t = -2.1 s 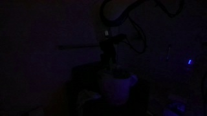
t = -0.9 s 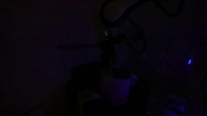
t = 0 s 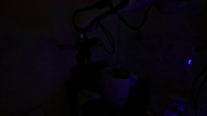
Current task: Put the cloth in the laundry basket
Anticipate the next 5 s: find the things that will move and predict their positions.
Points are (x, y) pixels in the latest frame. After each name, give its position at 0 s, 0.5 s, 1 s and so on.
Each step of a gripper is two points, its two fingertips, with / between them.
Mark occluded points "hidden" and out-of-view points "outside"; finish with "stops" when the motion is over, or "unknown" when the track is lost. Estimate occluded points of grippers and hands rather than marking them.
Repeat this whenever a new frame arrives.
gripper: (89, 62)/(84, 68) (86, 66)/(80, 71) (91, 70)/(87, 74) (96, 79)/(95, 82) (94, 91)/(94, 93) (90, 92)/(92, 94) (90, 93)/(93, 94) (91, 97)/(94, 98) (90, 97)/(91, 97) (92, 97)/(92, 97) (93, 91)/(93, 92)

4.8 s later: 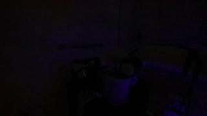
light-colored cloth: (87, 99) (88, 94) (88, 84) (88, 75) (89, 74) (91, 72) (94, 68) (98, 63) (102, 60) (105, 59) (108, 58)
gripper: (93, 95)/(93, 95) (92, 86)/(92, 86) (88, 75)/(88, 76) (90, 66)/(89, 66) (90, 66)/(90, 66) (92, 66)/(91, 66) (94, 58)/(94, 59) (98, 52)/(97, 52) (102, 50)/(102, 50) (106, 49)/(106, 49) (106, 47)/(106, 47)

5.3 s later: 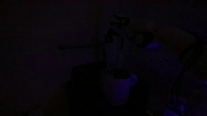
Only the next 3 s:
light-colored cloth: (109, 57) (111, 58) (112, 59) (114, 62) (113, 72) stops
gripper: (106, 44)/(105, 44) (105, 41)/(104, 41) (110, 47)/(109, 47) (113, 50)/(113, 50) (115, 50)/(111, 49) (114, 48)/(107, 47) (113, 51)/(107, 49)

